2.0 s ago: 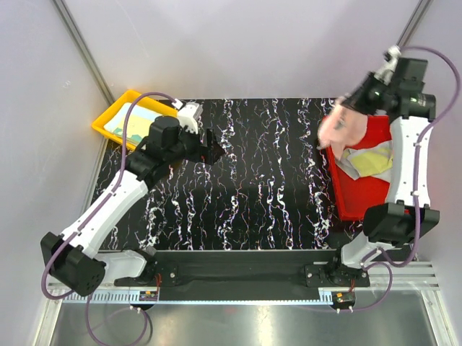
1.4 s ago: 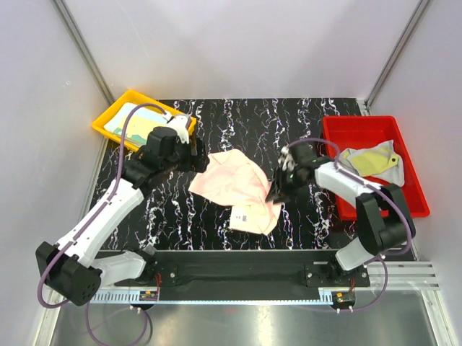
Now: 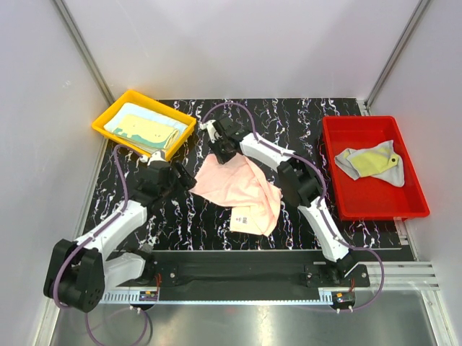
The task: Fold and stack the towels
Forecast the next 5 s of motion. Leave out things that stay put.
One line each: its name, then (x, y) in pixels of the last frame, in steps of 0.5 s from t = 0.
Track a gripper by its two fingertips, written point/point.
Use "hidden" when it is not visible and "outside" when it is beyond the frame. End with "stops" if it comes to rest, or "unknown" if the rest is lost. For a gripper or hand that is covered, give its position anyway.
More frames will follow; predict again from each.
pink towel: (239, 190) (240, 190) (240, 191) (244, 192) (242, 182) (243, 175) (241, 204) (230, 219) stops
robot's left gripper: (180, 189)/(195, 181) (180, 195)/(193, 189) (189, 188)/(198, 185) (202, 186)/(202, 186) (198, 159)/(198, 159) (210, 144)/(210, 144) (221, 147)/(221, 147) (215, 155)/(215, 155) (204, 162)/(204, 162) stops
robot's right gripper: (220, 162)/(223, 160) (226, 165)/(226, 165) (230, 164)/(230, 164) (236, 162)/(236, 162) (255, 144)/(255, 144) (314, 138)/(314, 138) (313, 139)/(314, 138) (256, 171)/(263, 168) (216, 188)/(222, 186) (217, 194)/(223, 193) (220, 200)/(227, 200)

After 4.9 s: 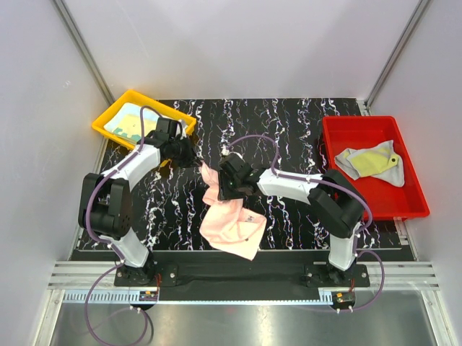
pink towel: (230, 219) (230, 219) (230, 218) (234, 209) (253, 191) (261, 188) (254, 168) (251, 184) (249, 176) (248, 167) (247, 168)
robot's left gripper: (201, 164)/(201, 164) (201, 164)/(201, 164) (201, 165)/(201, 165) (198, 141)/(198, 141) (221, 159)/(221, 159) (218, 139)/(218, 139) (211, 125)/(211, 125) (217, 157)/(217, 157) (220, 120)/(220, 120) (223, 104)/(223, 104) (219, 117)/(219, 117)
robot's right gripper: (220, 198)/(226, 198) (220, 199)/(224, 199) (222, 200)/(222, 200) (243, 171)/(243, 171) (312, 159)/(312, 159) (299, 148)/(299, 148) (302, 126)/(302, 126) (323, 166)/(323, 166) (300, 127)/(300, 127) (286, 103)/(286, 103) (276, 112)/(276, 112)

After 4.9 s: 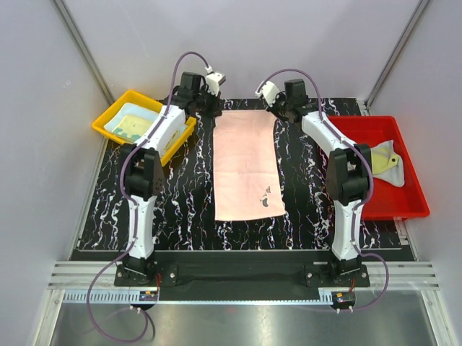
pink towel: (247, 167) (247, 177) (248, 183) (248, 187) (248, 191) stops
robot's left gripper: (220, 113)/(220, 113) (218, 135)/(218, 135) (221, 163)/(221, 163) (219, 186)/(219, 186) (218, 180)/(218, 180) (219, 202)/(220, 203) (216, 205)/(220, 208) (204, 162)/(211, 163) (210, 164)/(216, 164) stops
robot's right gripper: (277, 111)/(277, 111) (279, 133)/(279, 133) (282, 158)/(282, 158) (281, 184)/(281, 184) (282, 178)/(282, 178) (284, 199)/(284, 198) (283, 198)/(286, 192) (271, 165)/(277, 164) (272, 159)/(277, 160) (269, 160)/(273, 162) (271, 162)/(271, 162)

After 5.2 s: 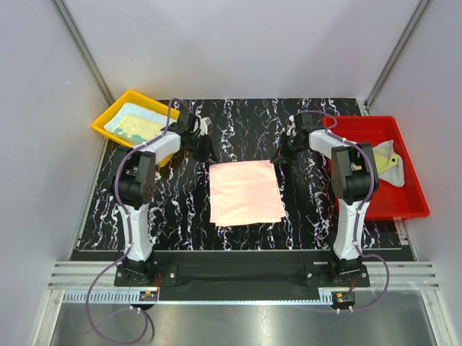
pink towel: (246, 193) (251, 185) (255, 181) (255, 181) (254, 181) (254, 181) (253, 181) (252, 181) (251, 181) (253, 181) (248, 184)
robot's left gripper: (217, 162)/(217, 162) (226, 142)/(226, 142) (208, 166)/(212, 165) (212, 205)/(220, 204) (218, 205)/(225, 203) (221, 202)/(223, 202) (221, 202)/(221, 202) (215, 205)/(218, 204) (215, 206)/(223, 205) (221, 203)/(221, 203) (213, 203)/(213, 203)
robot's right gripper: (272, 162)/(272, 162) (278, 148)/(278, 148) (291, 152)/(295, 154) (292, 195)/(297, 198) (283, 202)/(288, 204) (286, 202)/(291, 204) (286, 204)/(289, 205) (286, 205)/(286, 205) (283, 205)/(283, 205) (283, 206)/(283, 206) (281, 196)/(281, 196)

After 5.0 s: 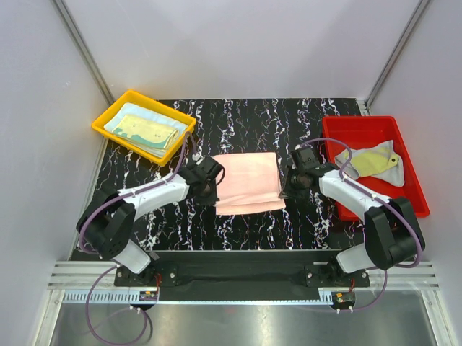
pink towel: (248, 184) (248, 174) (248, 170) (249, 175) (249, 181) (249, 185) (248, 187) (247, 190) stops
robot's left gripper: (213, 203)/(213, 203) (214, 178)/(214, 178) (221, 126)/(221, 126) (219, 155)/(219, 155) (221, 173)/(221, 173) (219, 199)/(219, 199) (217, 208)/(217, 208) (221, 194)/(221, 194) (220, 220)/(220, 220) (220, 221)/(222, 221) (222, 216)/(227, 216)
robot's right gripper: (281, 196)/(281, 196) (278, 167)/(278, 167) (285, 110)/(285, 110) (281, 141)/(281, 141) (286, 169)/(286, 169) (285, 193)/(285, 193) (282, 198)/(282, 198) (283, 182)/(283, 182) (286, 208)/(286, 208) (287, 210)/(287, 210) (287, 206)/(288, 206)

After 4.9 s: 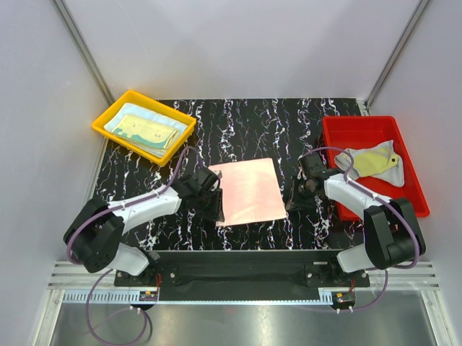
pink towel: (246, 192) (246, 193) (246, 193) (246, 193) (246, 189) (246, 188) (246, 188) (246, 188) (246, 182) (248, 176) (248, 174)
robot's left gripper: (220, 218)/(225, 218) (220, 223)/(225, 223) (222, 190)/(229, 190) (217, 176)/(223, 175) (210, 167)/(217, 168) (203, 158)/(211, 160) (205, 162)/(212, 165) (209, 163)/(210, 163) (212, 156)/(212, 156) (210, 150)/(210, 150) (213, 147)/(213, 147)
robot's right gripper: (287, 208)/(288, 208) (285, 209)/(286, 209) (282, 188)/(284, 188) (268, 167)/(268, 167) (266, 163)/(270, 163) (271, 154)/(277, 152) (269, 159)/(273, 157) (272, 159)/(272, 159) (271, 155)/(271, 155) (273, 146)/(273, 146) (276, 145)/(276, 145)

